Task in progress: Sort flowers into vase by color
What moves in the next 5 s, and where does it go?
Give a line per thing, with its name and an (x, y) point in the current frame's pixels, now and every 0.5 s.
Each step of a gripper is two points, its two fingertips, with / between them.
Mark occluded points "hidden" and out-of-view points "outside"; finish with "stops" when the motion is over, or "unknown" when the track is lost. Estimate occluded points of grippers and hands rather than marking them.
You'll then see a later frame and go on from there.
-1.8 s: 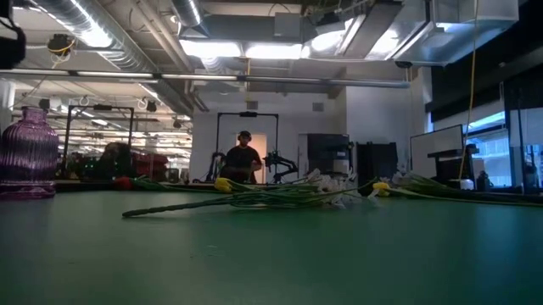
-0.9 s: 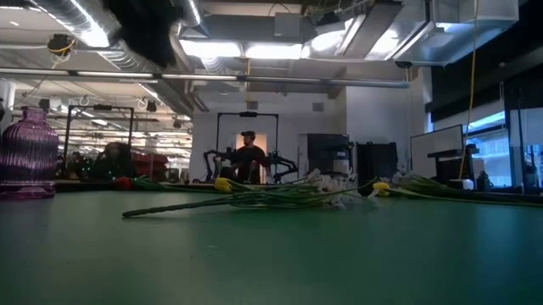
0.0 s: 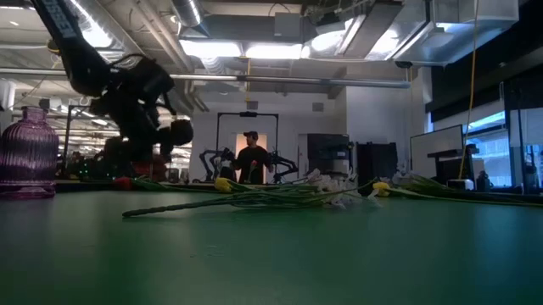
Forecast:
robot's left gripper: (162, 163)/(172, 161) (163, 168)/(174, 164) (159, 175)/(170, 171) (158, 189)/(169, 187) (153, 193)/(161, 191) (169, 188)/(169, 188) (164, 174)/(166, 174) (160, 182)/(172, 179) (161, 194)/(168, 193) (173, 191)/(173, 191) (189, 184)/(190, 184)
robot's right gripper: outside outside outside (307, 82)/(309, 79) (270, 119)/(267, 118) (273, 52)/(272, 58) (288, 72)/(290, 78) (297, 81)/(296, 87) (307, 89)/(305, 96) (312, 77)/(311, 88) (319, 36)/(318, 48)

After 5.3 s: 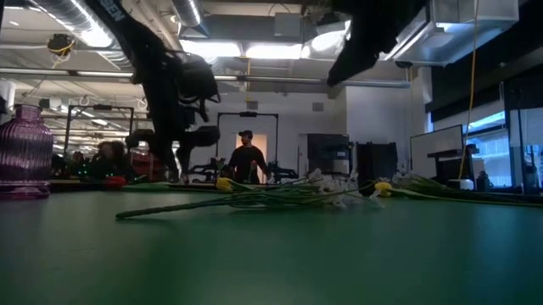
red tulip: (149, 186) (149, 186) (141, 186) (129, 186) (130, 186) (132, 186) (145, 181) (166, 172) (221, 47) hidden hidden
robot's left gripper: (178, 172)/(186, 172) (170, 184)/(184, 182) (158, 192)/(173, 192) (145, 176)/(161, 177) (131, 177)/(146, 175) (126, 192)/(139, 193) (165, 189)/(166, 189) (198, 153)/(198, 153) (229, 34)/(229, 34) outside outside
robot's right gripper: (329, 61)/(328, 70) (336, 85)/(335, 92) (337, 87)/(335, 94) (331, 82)/(331, 90) (325, 79)/(326, 87) (325, 93)/(325, 98) (325, 90)/(324, 97) (318, 83)/(318, 91) outside outside outside

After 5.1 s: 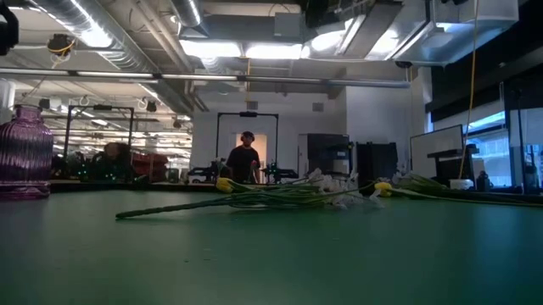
white flower bunch: (274, 197) (274, 197) (274, 197) (274, 197) (249, 197) (228, 197) (221, 197) (221, 178) (200, 92) (141, 8) (79, 12)
robot's left gripper: outside outside outside outside (219, 19)/(219, 9) (237, 94)/(238, 88) (251, 151)/(256, 147) (246, 203)/(253, 205) (241, 78)/(242, 78) outside outside
robot's right gripper: outside outside outside (272, 72)/(277, 78) (348, 175)/(347, 169) (276, 155)/(286, 153) (316, 100)/(323, 103) (322, 106)/(329, 108) (338, 42)/(343, 50) (349, 11)/(354, 25) outside/(361, 6)

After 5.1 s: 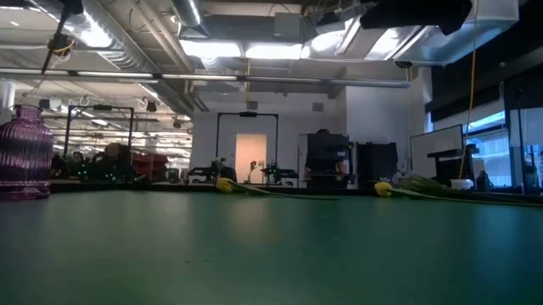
white flower bunch: (66, 13) (78, 27) (76, 27) (76, 15) (129, 13) (161, 16) (187, 7) (239, 14) (248, 23) (259, 29) (275, 27)
robot's left gripper: outside outside outside outside outside outside outside outside outside outside (245, 4)/outside
robot's right gripper: outside/(359, 4) (341, 10)/(350, 33) (336, 19)/(343, 40) (292, 35)/(307, 49) outside outside outside outside outside (250, 41)/(251, 43) (255, 40)/(256, 42)

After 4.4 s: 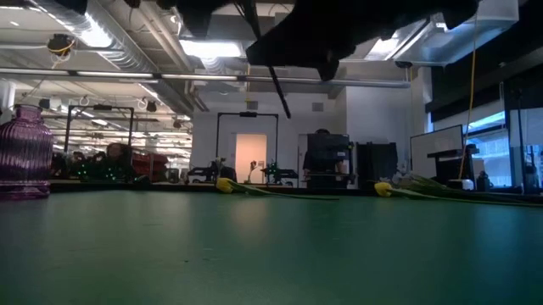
white flower bunch: (256, 30) (271, 28) (287, 25) (283, 23) (279, 22) (276, 24) hidden hidden (99, 21) (91, 33) (71, 31)
robot's left gripper: outside outside outside outside outside outside outside outside outside (110, 37)/(110, 36) (97, 21)/(97, 20)
robot's right gripper: (246, 36)/(246, 37) (254, 43)/(255, 45) (264, 6)/(265, 9) (263, 10)/(263, 11) outside outside outside/(256, 3) outside outside outside/(258, 0) outside/(257, 18)

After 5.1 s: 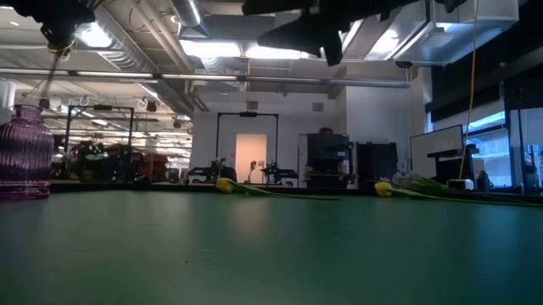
white flower bunch: (66, 30) hidden (64, 27) (80, 27) (80, 29) (88, 31) (102, 32) (115, 38) (117, 55) (105, 58) (96, 60)
purple ribbed glass vase: (25, 155) (25, 155) (25, 155) (25, 155) (26, 155) (37, 155) (76, 155) (93, 156) stops
yellow tulip: (261, 190) (261, 190) (261, 190) (261, 190) (261, 190) (261, 190) (261, 190) (261, 190) (261, 190) (261, 190) (254, 159)
robot's left gripper: (94, 19)/(94, 18) (62, 5)/(61, 3) (89, 31)/(88, 30) (99, 32)/(99, 31) (99, 42)/(99, 41) (106, 34)/(105, 34) (126, 28)/(125, 28) (133, 50)/(133, 49) (136, 51)/(134, 42) (94, 48)/(83, 30) (82, 7)/outside
robot's right gripper: outside/(257, 24) outside/(257, 30) outside/(257, 31) outside/(257, 31) (241, 0)/(257, 31) (242, 4)/(258, 35) (241, 3)/(257, 34) (244, 18)/(260, 42) (264, 132)/(280, 134) (293, 188)/(309, 186) (316, 180)/(317, 180)

